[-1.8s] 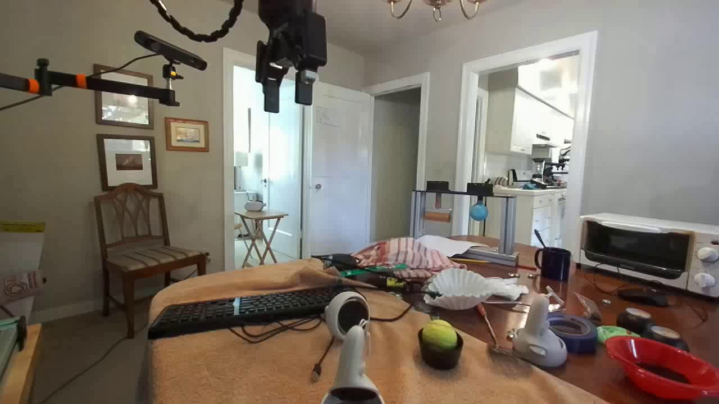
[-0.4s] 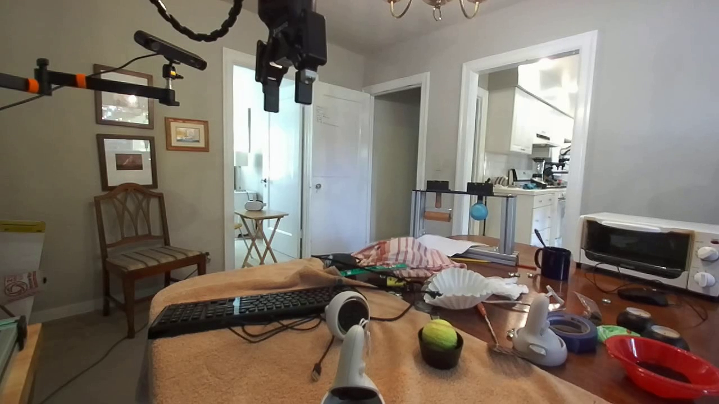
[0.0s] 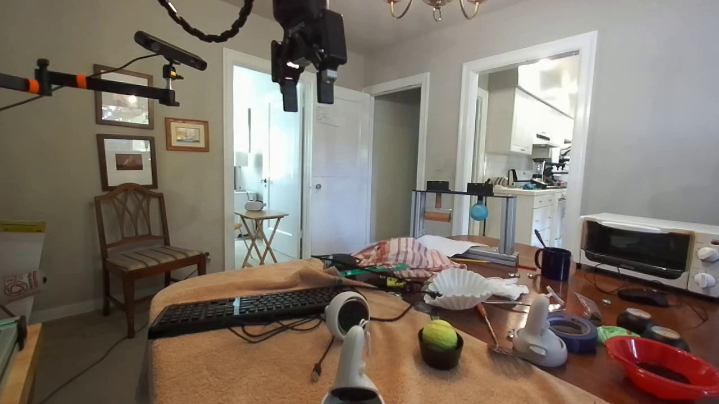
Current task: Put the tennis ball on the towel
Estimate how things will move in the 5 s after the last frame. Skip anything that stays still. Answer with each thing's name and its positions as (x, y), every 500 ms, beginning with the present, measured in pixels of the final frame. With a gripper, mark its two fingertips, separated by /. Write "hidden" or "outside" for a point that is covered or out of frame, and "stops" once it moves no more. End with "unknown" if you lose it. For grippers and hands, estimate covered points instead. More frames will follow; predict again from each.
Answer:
gripper: (326, 104)/(292, 112) (381, 124)/(340, 126) (390, 134)/(348, 131) (445, 143)/(385, 147) (542, 161)/(462, 170) (537, 164)/(465, 171) (535, 165)/(464, 170) (524, 200)/(464, 192) (486, 233)/(438, 216) (486, 249)/(438, 228) (456, 301)/(418, 268)

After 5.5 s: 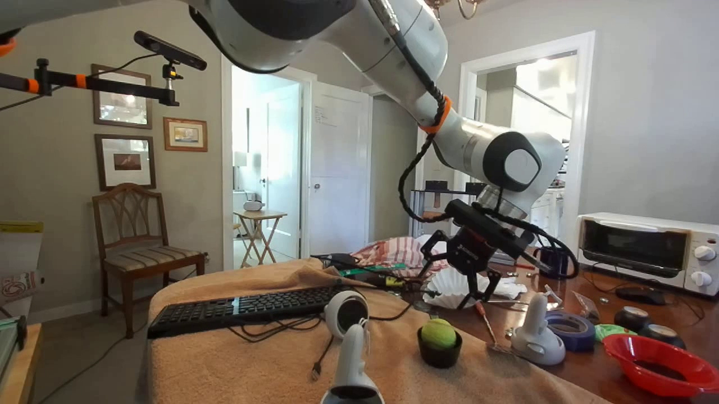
yellow-green tennis ball: (439, 337) (439, 337) (439, 337) (439, 337) (439, 337) (439, 337) (439, 337) (436, 336) (433, 334) (428, 331) (425, 324)
small black cup: (440, 348) (440, 348) (440, 348) (440, 348) (440, 348) (440, 348) (440, 348) (439, 348) (435, 346) (430, 342) (426, 335)
gripper: (458, 310)/(422, 280) (448, 318)/(415, 289) (446, 327)/(412, 298) (445, 328)/(412, 302) (445, 325)/(412, 300) (455, 343)/(420, 315) (455, 337)/(422, 310) (449, 335)/(417, 308) (444, 342)/(412, 314) (438, 343)/(414, 320) (434, 338)/(414, 319)

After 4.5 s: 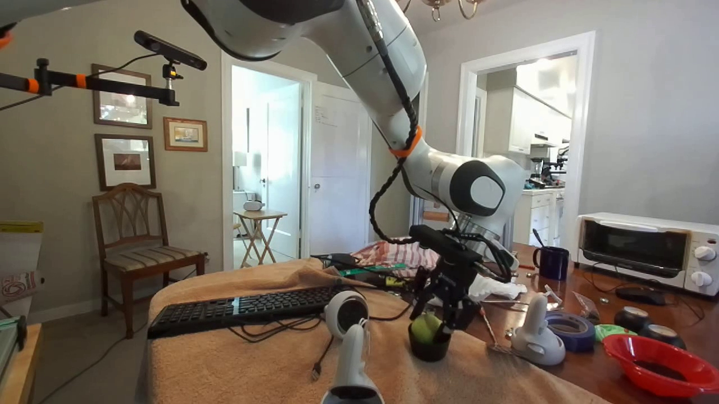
yellow-green tennis ball: (427, 330) (425, 324) (422, 318) (425, 316) (428, 314) (429, 302) (433, 297) (442, 319) (446, 356) (436, 388) (422, 389)
gripper: (437, 342)/(414, 321) (433, 338)/(413, 319) (430, 328)/(411, 311) (429, 324)/(410, 308) (437, 320)/(416, 308) (447, 303)/(425, 297) (435, 294)/(419, 289) (442, 318)/(431, 313) (447, 362)/(435, 348) (438, 401)/(417, 381) (427, 381)/(391, 356)

